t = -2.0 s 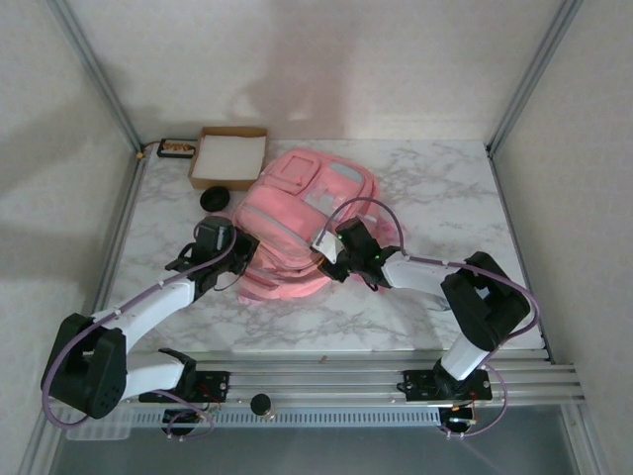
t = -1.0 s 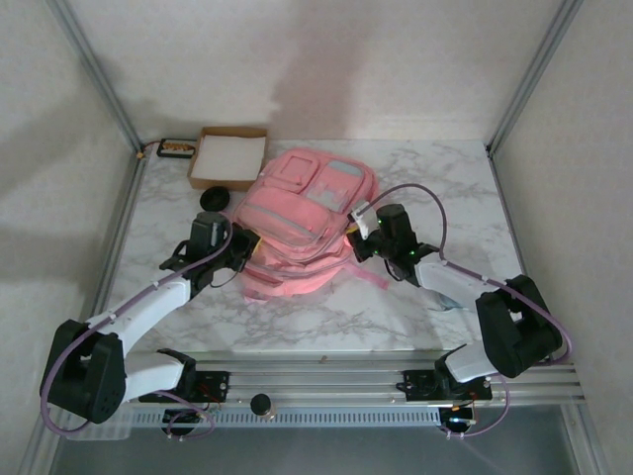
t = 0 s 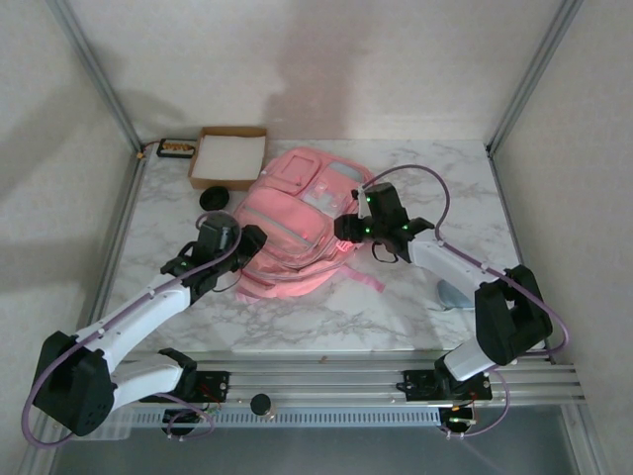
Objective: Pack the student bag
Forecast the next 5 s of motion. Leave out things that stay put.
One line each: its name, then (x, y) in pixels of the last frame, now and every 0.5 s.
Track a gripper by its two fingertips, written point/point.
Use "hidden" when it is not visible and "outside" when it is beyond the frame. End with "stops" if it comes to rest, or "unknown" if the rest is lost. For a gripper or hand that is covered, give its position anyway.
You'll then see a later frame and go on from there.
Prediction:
robot's left gripper: (253, 244)/(262, 234) (249, 246)/(258, 236) (248, 248)/(257, 238) (241, 250)/(247, 243) (240, 246)/(241, 246) (233, 244)/(238, 238) (249, 246)/(257, 239) (254, 250)/(263, 243) (284, 256)/(294, 243) (298, 263)/(304, 252) (298, 249)/(303, 239)
robot's right gripper: (337, 227)/(349, 226) (347, 241)/(357, 238) (345, 249)/(350, 247) (350, 245)/(351, 245) (355, 237)/(356, 236) (347, 224)/(360, 222) (320, 220)/(333, 223) (316, 225)/(322, 226) (310, 221)/(310, 221) (302, 223)/(302, 224) (302, 225)/(302, 225)

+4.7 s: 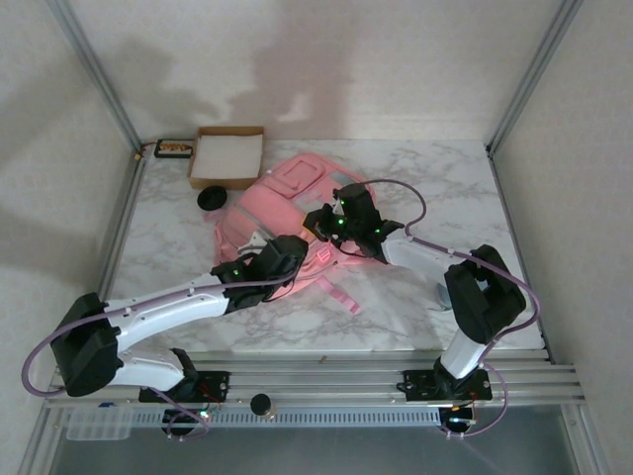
pink backpack: (293, 223) (292, 223) (291, 224) (291, 224) (291, 224) (291, 224) (290, 223) (309, 224) (312, 223) (316, 222) (325, 223)
robot's left gripper: (296, 255)/(301, 243) (298, 254)/(303, 244) (294, 251)/(298, 241) (279, 261)/(282, 256) (280, 262)/(287, 251) (285, 251)/(288, 246) (284, 249)/(285, 248) (283, 252)/(283, 251) (292, 251)/(293, 250) (292, 251)/(293, 250) (285, 247)/(286, 247)
robot's right gripper: (302, 224)/(302, 225) (302, 225)/(303, 225) (299, 227)/(299, 228) (300, 226)/(301, 226) (299, 225)/(300, 225) (300, 222)/(301, 223) (303, 220)/(303, 220) (331, 217)/(331, 218) (330, 224)/(339, 235) (312, 238)/(319, 247) (319, 236)/(320, 237)

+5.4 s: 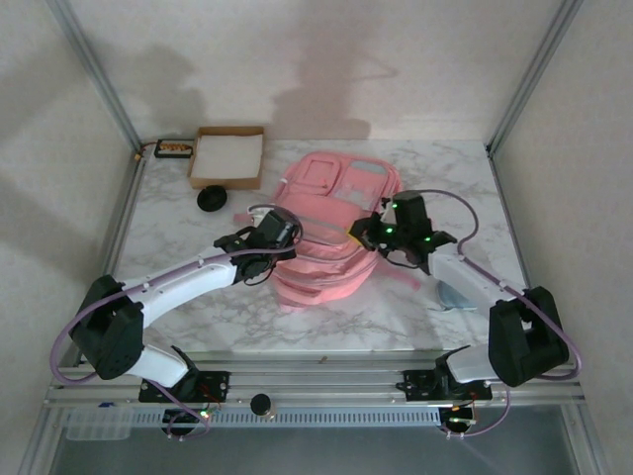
pink backpack: (334, 225) (341, 221) (347, 218) (347, 218) (346, 218) (346, 218) (346, 218) (347, 219) (353, 219) (344, 214) (333, 209)
robot's left gripper: (279, 240)/(280, 240) (288, 232)/(289, 232) (292, 226)/(293, 226) (291, 231)/(291, 231) (291, 231)/(291, 231) (290, 230)/(291, 230) (287, 231)/(288, 231) (296, 227)/(296, 227) (300, 219)/(301, 219) (287, 232)/(287, 232) (270, 241)/(282, 241)
robot's right gripper: (349, 232)/(350, 233) (373, 219)/(374, 219) (378, 217)/(380, 220) (359, 232)/(368, 245) (351, 220)/(358, 232) (335, 218)/(340, 229) (344, 219)/(345, 221) (361, 219)/(362, 221) (365, 218)/(366, 220) (349, 212)/(351, 213) (358, 203)/(371, 210)

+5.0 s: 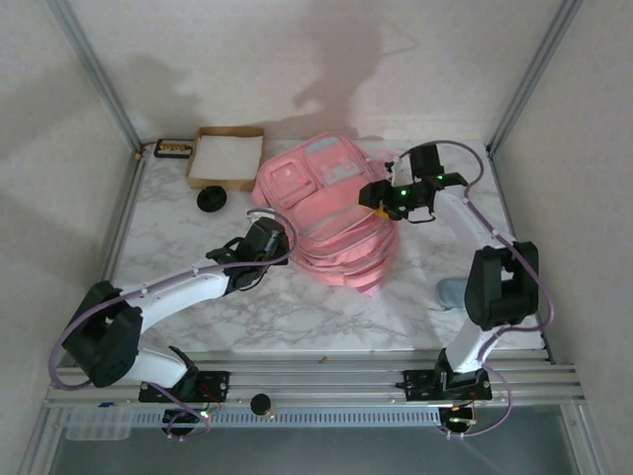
blue-gray pencil case: (470, 294) (470, 294) (465, 284) (459, 272) (456, 264) (454, 261) (450, 259) (445, 257) (442, 257) (433, 232) (385, 203)
robot's left gripper: (270, 241)/(282, 240) (306, 223)/(325, 227) (313, 226)/(337, 237) (315, 210)/(344, 224) (313, 206)/(342, 221) (317, 210)/(344, 231) (336, 221)/(352, 244) (336, 202)/(349, 221) (339, 222)/(342, 227) (345, 197)/(347, 198) (353, 196)/(355, 197)
robot's right gripper: (358, 203)/(372, 210) (465, 230)/(485, 261) (458, 267)/(475, 299) (445, 251)/(465, 279) (438, 248)/(449, 280) (437, 254)/(449, 276) (433, 255)/(450, 272) (427, 260)/(445, 276) (424, 259)/(441, 274) (415, 235)/(432, 247) (366, 213)/(386, 227)

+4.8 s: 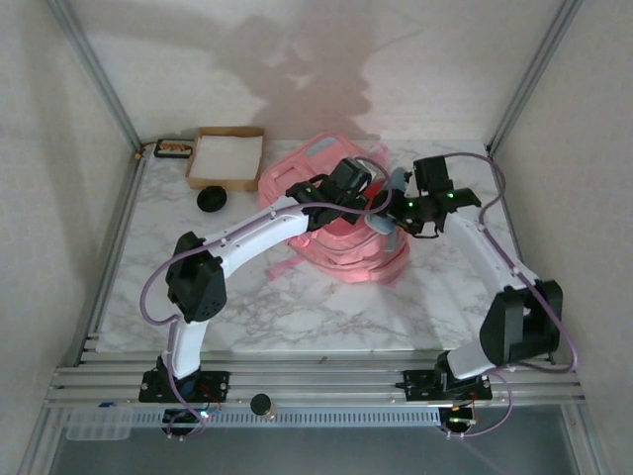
pink backpack: (337, 207) (337, 207) (338, 206) (339, 205) (339, 205) (339, 205) (340, 205) (346, 207) (353, 211) (349, 209) (345, 206)
blue-gray pencil case: (388, 202) (382, 205) (385, 200) (371, 212) (367, 216) (367, 212) (366, 203) (366, 204) (368, 205) (366, 203) (364, 201)
robot's left gripper: (354, 197)/(355, 198) (353, 195)/(355, 195) (355, 195)/(357, 196) (357, 192)/(359, 193) (357, 192)/(359, 193) (357, 192)/(359, 193) (360, 194)/(361, 194) (361, 191)/(363, 191) (367, 192)/(369, 192) (365, 195)/(367, 195) (358, 190)/(360, 190)
robot's right gripper: (374, 211)/(392, 221) (363, 208)/(387, 225) (368, 206)/(384, 218) (351, 224)/(375, 236) (364, 219)/(380, 231) (365, 214)/(374, 222) (369, 202)/(371, 205) (358, 194)/(365, 206) (368, 201)/(377, 215) (360, 205)/(361, 206) (357, 203)/(365, 213)

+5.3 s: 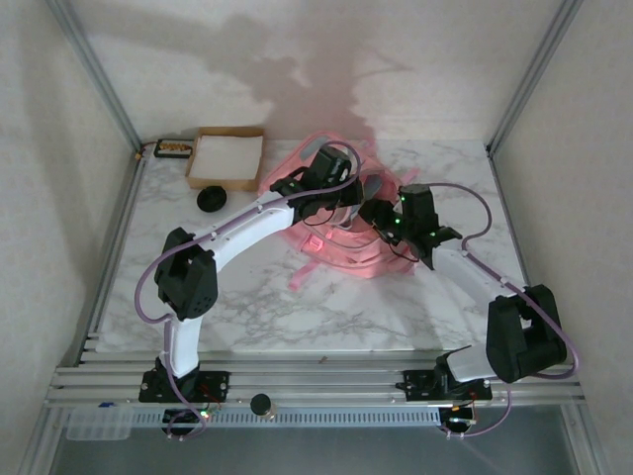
robot's left gripper: (359, 191)/(361, 190) (359, 191)/(361, 191) (355, 196)/(357, 196) (356, 194)/(357, 193) (358, 196)/(360, 195) (357, 194)/(359, 194) (356, 195)/(357, 194) (358, 208)/(371, 200) (296, 208)/(307, 199) (297, 213)/(307, 204) (318, 223)/(324, 216)
robot's right gripper: (361, 212)/(370, 222) (353, 224)/(353, 225) (338, 221)/(338, 221) (353, 215)/(359, 221) (349, 235)/(350, 235) (344, 224)/(344, 224) (342, 222)/(347, 228) (366, 221)/(374, 227) (319, 241)/(334, 247) (325, 238)/(335, 242) (330, 241)/(331, 241)

